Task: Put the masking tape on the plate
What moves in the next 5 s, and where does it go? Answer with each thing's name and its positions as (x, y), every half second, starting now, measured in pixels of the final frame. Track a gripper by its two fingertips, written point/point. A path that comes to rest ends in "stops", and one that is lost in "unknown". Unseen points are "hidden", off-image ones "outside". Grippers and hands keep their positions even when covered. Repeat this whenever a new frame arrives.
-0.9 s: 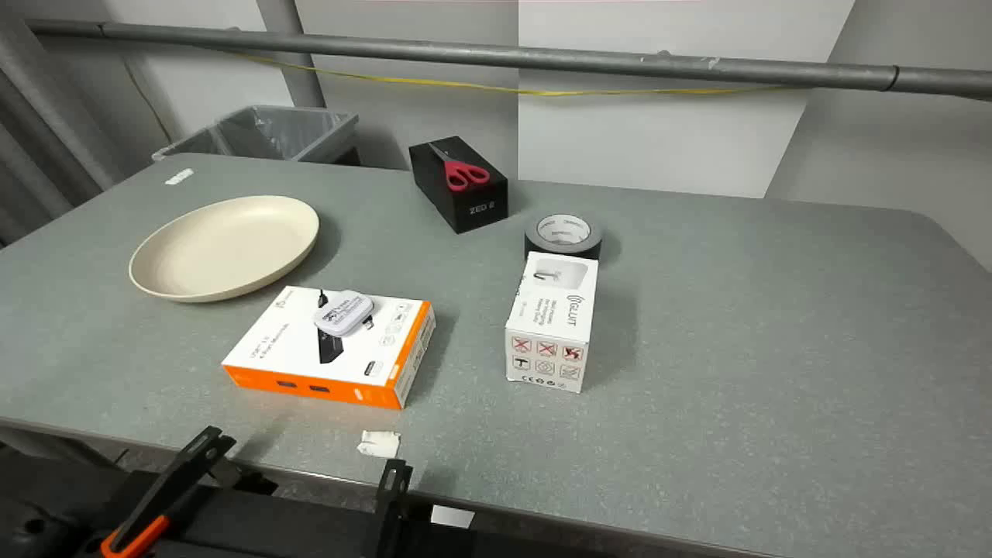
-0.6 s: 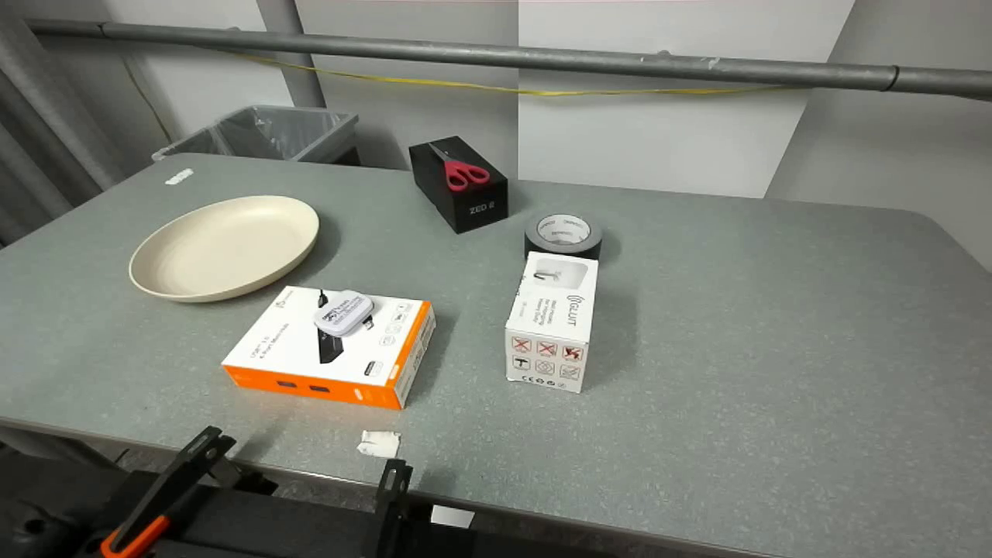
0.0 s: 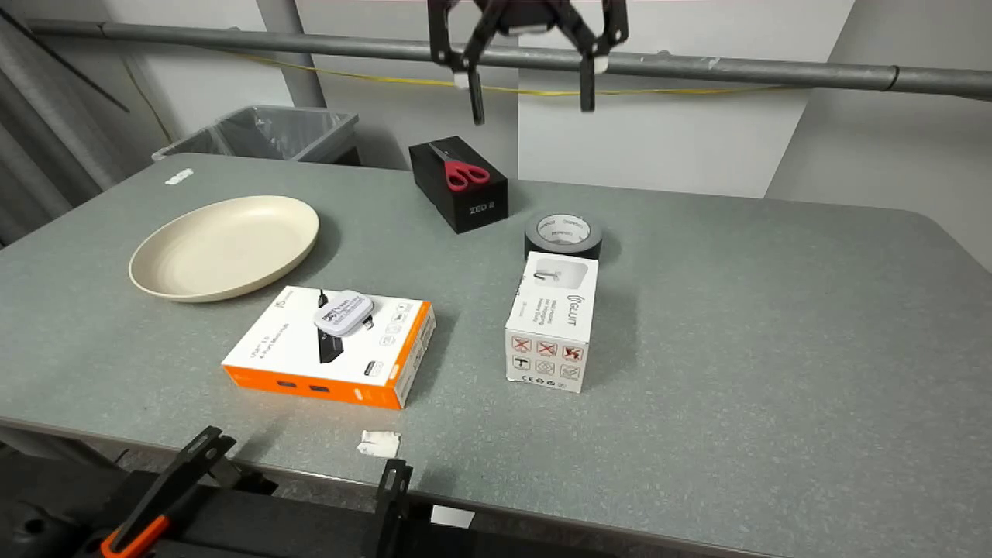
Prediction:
black tape roll: (563, 243) (563, 243) (563, 243) (563, 243) (563, 243) (563, 242) (565, 218) (513, 162) (469, 154) (400, 147) (303, 139)
black two-finger gripper: (479, 122)/(587, 110) (483, 169)/(575, 163) (479, 197)/(556, 195) (485, 223)/(548, 227) (499, 225)/(560, 231) (519, 236)/(549, 238) (523, 216)/(542, 216) (466, 157)/(491, 155) (419, 156)/(445, 152) (351, 155)/(375, 149) (259, 156)/(278, 148)

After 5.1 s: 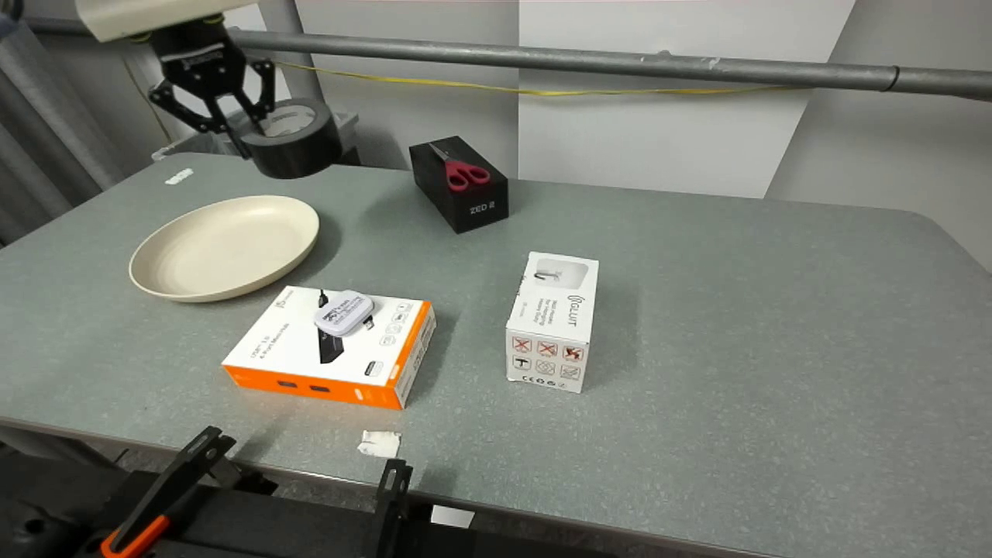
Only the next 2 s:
black tape roll: (290, 138) (245, 172) (247, 190) (248, 207) (249, 224)
black two-finger gripper: (246, 157)/(265, 147) (202, 193)/(222, 183) (204, 209)/(227, 199) (201, 225)/(231, 212) (199, 240)/(235, 226)

